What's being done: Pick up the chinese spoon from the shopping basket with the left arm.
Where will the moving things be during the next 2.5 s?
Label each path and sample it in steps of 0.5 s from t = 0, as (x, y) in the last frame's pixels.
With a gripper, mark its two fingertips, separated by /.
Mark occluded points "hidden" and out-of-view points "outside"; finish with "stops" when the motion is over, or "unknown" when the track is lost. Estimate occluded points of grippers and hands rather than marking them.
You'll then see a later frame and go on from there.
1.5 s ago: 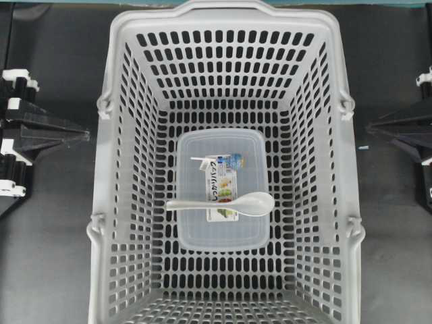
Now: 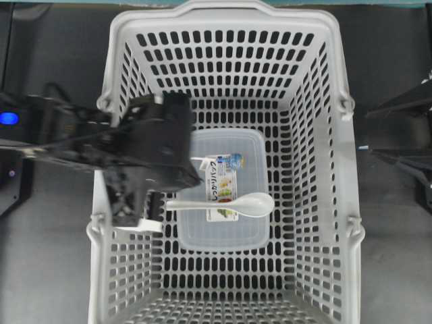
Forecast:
white chinese spoon: (221, 205) (221, 205) hidden hidden hidden (226, 196)
left gripper: (161, 143)/(153, 190) (197, 158)/(191, 202) (202, 183)/(199, 217) (202, 187)/(200, 211) (201, 190)/(200, 204) (201, 192)/(200, 200)

